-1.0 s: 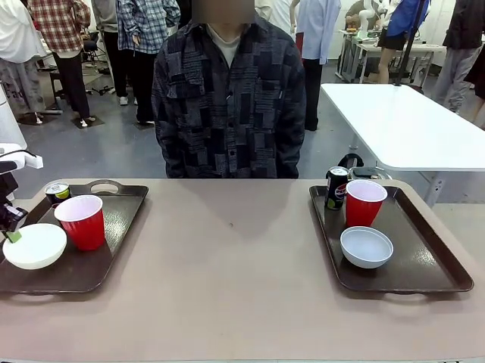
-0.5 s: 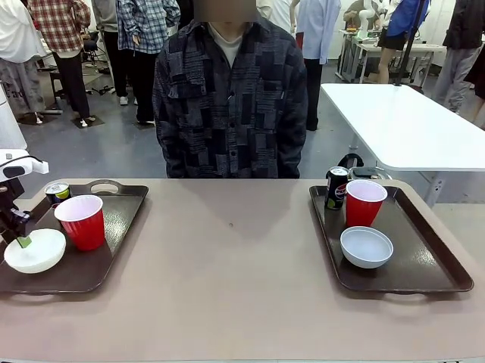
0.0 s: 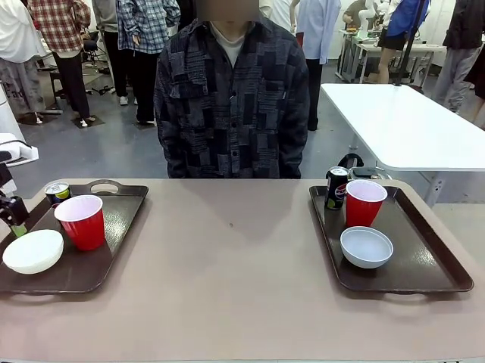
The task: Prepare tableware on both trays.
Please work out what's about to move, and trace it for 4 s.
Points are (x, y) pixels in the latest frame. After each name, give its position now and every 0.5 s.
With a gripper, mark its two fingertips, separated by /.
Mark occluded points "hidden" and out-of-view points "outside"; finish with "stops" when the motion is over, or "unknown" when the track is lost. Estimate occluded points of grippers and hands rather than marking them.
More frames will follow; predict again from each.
robot's left gripper: (22, 235)/outside outside outside outside outside outside outside outside outside

